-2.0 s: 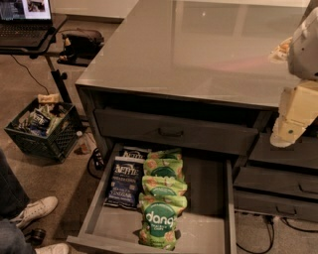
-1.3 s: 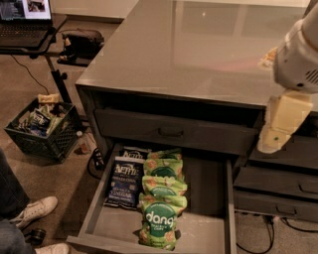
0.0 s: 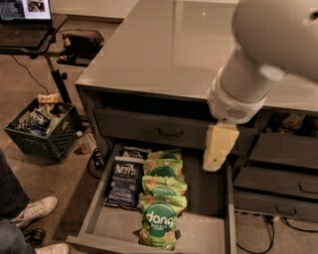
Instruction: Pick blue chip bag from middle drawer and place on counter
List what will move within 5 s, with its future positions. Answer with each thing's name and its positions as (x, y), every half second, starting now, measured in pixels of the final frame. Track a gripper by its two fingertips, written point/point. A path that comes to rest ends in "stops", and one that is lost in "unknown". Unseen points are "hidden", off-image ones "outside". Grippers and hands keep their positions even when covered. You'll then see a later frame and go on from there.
robot gripper: (211, 168)/(211, 97) (190, 173)/(192, 113) (182, 173)/(185, 118) (168, 179)/(170, 131) (155, 186)/(157, 141) (154, 190)/(157, 144) (150, 202)/(153, 154) (145, 215)/(148, 164) (139, 209)/(141, 164) (132, 192)/(135, 155) (130, 193)/(132, 156)

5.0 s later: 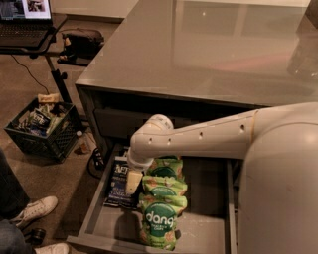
robot gripper: (130, 193)/(132, 156) (128, 193)/(130, 158) (126, 195)/(129, 159) (125, 196)/(127, 161) (124, 193)/(127, 159) (126, 191)/(128, 158) (126, 189)/(129, 159) (126, 187)/(129, 162) (127, 185)/(128, 165) (127, 183)/(128, 168) (127, 180)/(128, 171)

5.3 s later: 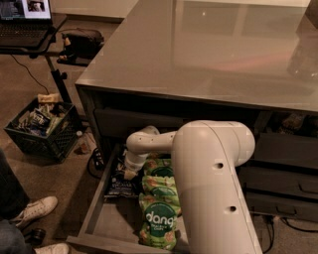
blue chip bag: (125, 179) (125, 181) (125, 183) (124, 180) (123, 178) (124, 174) (124, 175) (124, 178) (124, 179) (139, 152) (142, 141)
robot gripper: (127, 179)/(128, 173) (129, 178)/(128, 173) (129, 179)/(128, 174) (128, 176)/(127, 171) (127, 174)/(127, 168) (128, 169)/(127, 164) (128, 169)/(128, 164) (128, 170)/(128, 164) (128, 170)/(128, 165) (144, 146)/(143, 141) (149, 135)/(148, 129)

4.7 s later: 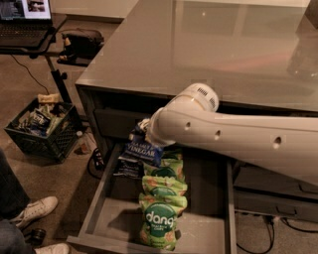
blue chip bag: (144, 143) (141, 139) (148, 131) (159, 120) (164, 110) (170, 95) (179, 69) (182, 58) (176, 53) (170, 55) (170, 55)
robot gripper: (150, 138)/(149, 132) (148, 134)/(147, 128) (155, 124)/(154, 118) (165, 112)/(164, 105) (171, 102)/(170, 95) (177, 88)/(176, 81) (187, 64)/(186, 56) (190, 51)/(188, 43) (183, 45)/(182, 38) (176, 46)/(176, 38) (176, 47)/(176, 37)

